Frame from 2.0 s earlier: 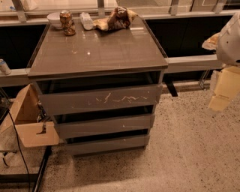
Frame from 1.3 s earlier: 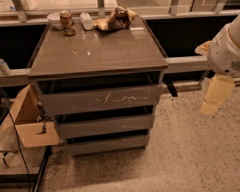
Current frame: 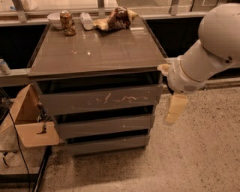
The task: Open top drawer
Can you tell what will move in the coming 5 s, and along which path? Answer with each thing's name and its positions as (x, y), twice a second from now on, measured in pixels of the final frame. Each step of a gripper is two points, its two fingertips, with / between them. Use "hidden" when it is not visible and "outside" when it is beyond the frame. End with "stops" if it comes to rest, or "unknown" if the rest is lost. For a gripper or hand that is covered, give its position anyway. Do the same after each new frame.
gripper with yellow fingers: (168, 123)/(158, 68) (156, 123)/(146, 71) (153, 124)/(143, 73) (152, 124)/(142, 74) (148, 122)/(137, 76) (144, 121)/(132, 78) (139, 119)/(127, 79) (136, 117)/(126, 78) (134, 114)/(124, 78) (132, 114)/(122, 79) (131, 114)/(121, 79)

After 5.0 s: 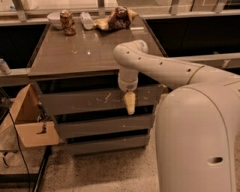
scratched gray drawer: (101, 97) (101, 97) (101, 98) (101, 99) (101, 99) (101, 101) (101, 102) (102, 104) (102, 106) stops
gripper with yellow fingers: (131, 114)/(121, 79) (133, 116)/(122, 81) (136, 117)/(124, 83) (138, 119)/(126, 87) (141, 120)/(127, 90) (144, 122)/(129, 93) (147, 124)/(131, 95) (153, 127)/(136, 99) (158, 129)/(141, 102) (156, 122)/(144, 100) (142, 94)/(138, 90)

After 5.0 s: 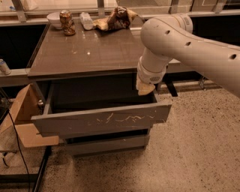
scratched gray drawer: (102, 107) (102, 107) (102, 107) (102, 107) (102, 107) (102, 107) (102, 107) (102, 109) (102, 113) (102, 116) (102, 116)
gripper with yellow fingers: (142, 94)/(138, 90) (134, 89)/(131, 85) (128, 90)/(125, 87) (128, 97)/(126, 93) (129, 103)/(126, 99) (129, 106)/(127, 102) (130, 107)/(127, 102) (130, 109)/(127, 101) (133, 115)/(127, 96) (134, 118)/(126, 94) (132, 112)/(127, 96)

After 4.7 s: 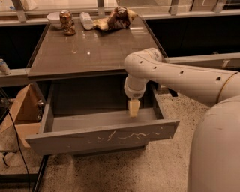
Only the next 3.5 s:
gripper with yellow fingers: (133, 117)/(126, 94) (131, 110)/(127, 98) (132, 106)/(129, 100) (133, 106)/(131, 102) (135, 108)/(132, 105) (136, 112)/(134, 108) (136, 114)/(134, 110) (136, 114)/(134, 111)

